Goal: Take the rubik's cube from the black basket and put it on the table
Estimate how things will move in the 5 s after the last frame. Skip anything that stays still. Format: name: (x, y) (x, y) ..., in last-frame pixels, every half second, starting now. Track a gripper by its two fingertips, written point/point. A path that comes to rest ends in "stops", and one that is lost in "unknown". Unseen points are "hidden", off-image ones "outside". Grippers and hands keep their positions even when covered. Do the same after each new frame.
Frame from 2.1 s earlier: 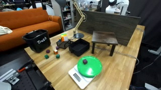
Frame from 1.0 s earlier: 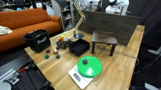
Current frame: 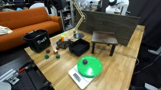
gripper: (59, 16)/(51, 14) (58, 17)/(51, 15) (58, 22)/(52, 18) (58, 22)/(52, 18) (59, 24)/(54, 20) (61, 27)/(58, 24) (61, 27)/(58, 24) (62, 28)/(59, 25) (61, 31)/(60, 29) stops

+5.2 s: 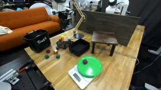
large Rubik's cube: (64, 38) (64, 38) (64, 38) (64, 38) (64, 38) (66, 37) (68, 35) (62, 40) (57, 44) (58, 45) (59, 51)
gripper: (63, 32)/(62, 29) (64, 34)/(62, 31) (64, 36)/(63, 33) (64, 38)/(63, 35) (64, 38)/(64, 36) (66, 36)/(65, 34) (67, 36)/(67, 34) (60, 42)/(60, 39) (56, 44)/(57, 41) (57, 47)/(58, 44) (59, 62)/(62, 57)

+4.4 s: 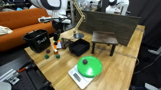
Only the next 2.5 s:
large Rubik's cube: (57, 44) (59, 50) (60, 56) (61, 62) stops
gripper: (56, 45)/(57, 42) (59, 59)/(62, 55) (58, 63)/(62, 59) (59, 62)/(63, 58) (60, 59)/(66, 53) (57, 52)/(63, 45)

